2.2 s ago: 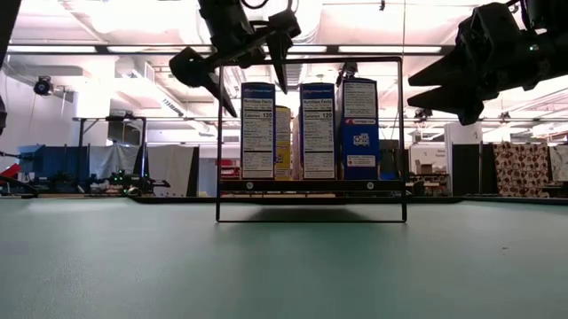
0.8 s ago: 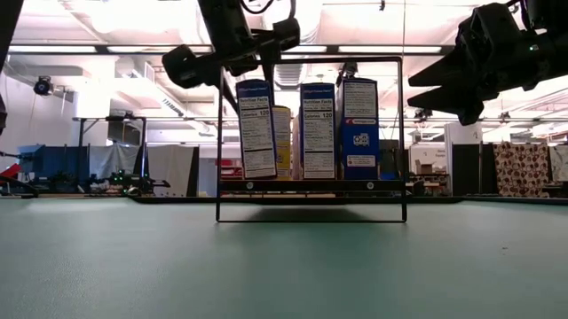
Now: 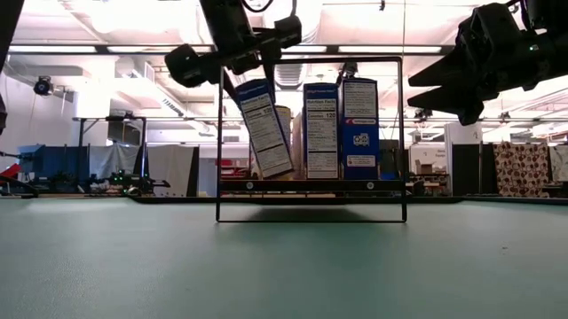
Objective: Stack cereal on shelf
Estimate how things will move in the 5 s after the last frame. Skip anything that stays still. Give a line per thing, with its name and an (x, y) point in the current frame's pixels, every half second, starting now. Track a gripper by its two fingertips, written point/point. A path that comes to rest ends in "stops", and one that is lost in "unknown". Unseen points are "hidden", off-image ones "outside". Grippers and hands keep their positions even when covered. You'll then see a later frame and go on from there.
robot's left gripper: (245, 112)/(271, 101) (242, 109)/(264, 101) (244, 115)/(266, 108) (244, 110)/(271, 100) (245, 108)/(273, 98) (246, 104)/(283, 88) (216, 89)/(261, 69) (133, 63)/(186, 60) (39, 46)/(120, 64) outside/(33, 49) outside

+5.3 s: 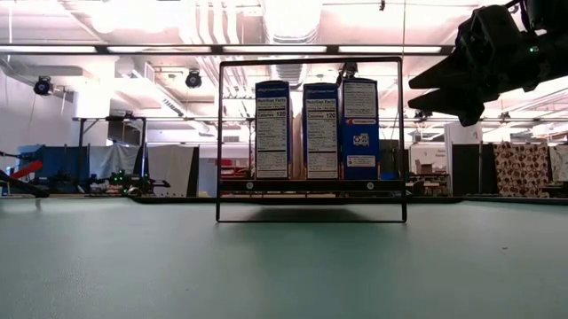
robot's left gripper: outside outside outside outside outside outside outside outside outside outside/(41, 47) (129, 62)/(179, 59)

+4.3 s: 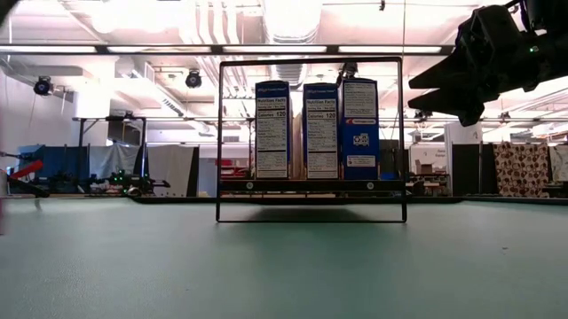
purple Raisin Bran cereal box: hidden (90, 78) (170, 101) (208, 134) (214, 153) (218, 168) (215, 174) (212, 177) stops
robot's left gripper: outside (49, 49)/(124, 51) (148, 81)/(186, 82) (191, 119)/(217, 117) (203, 145)/(227, 141) (204, 155)/(228, 153) (200, 160)/(225, 159) (197, 161)/(225, 159) (199, 149)/(231, 146) (214, 149)/(223, 149) (212, 160)/(210, 161)

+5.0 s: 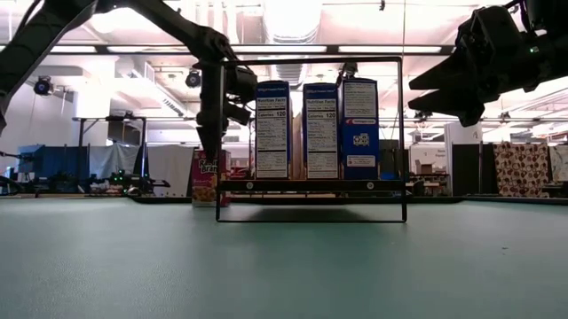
purple Raisin Bran cereal box: (211, 178) (213, 178) (214, 177) (220, 174) (236, 158) (242, 145) (255, 142) (259, 142) (262, 142) (264, 143) hidden
robot's left gripper: (212, 160)/(210, 161) (210, 160)/(210, 161) (213, 161)/(214, 160) (213, 161)/(220, 159) (229, 142)/(239, 139) (232, 129)/(243, 126) (246, 125)/(257, 121) (251, 126)/(262, 122) (252, 126)/(263, 122) (254, 127)/(264, 123) (262, 136)/(273, 132)

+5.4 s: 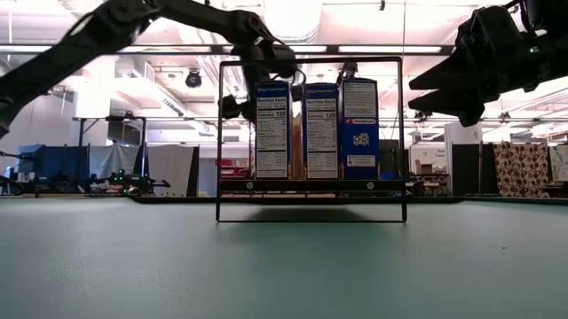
robot's left gripper: (265, 141)/(276, 138) (267, 140)/(279, 137) (263, 142)/(282, 137) (264, 138)/(287, 131) (266, 129)/(289, 121) (238, 113)/(261, 108) (180, 110)/(200, 110) (135, 129)/(152, 126) (144, 118)/(153, 117) (90, 96)/(92, 82) outside/(7, 2)

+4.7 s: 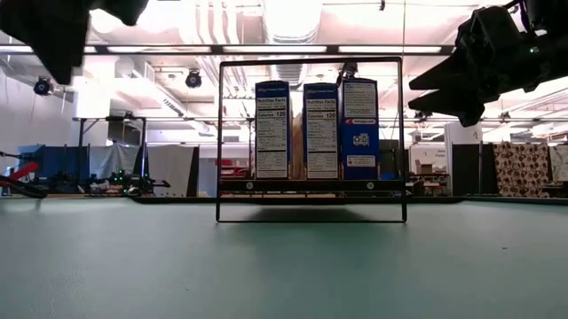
robot's left gripper: (63, 82)/(71, 66) outside outside outside outside outside outside outside outside outside (75, 94)/(84, 69)

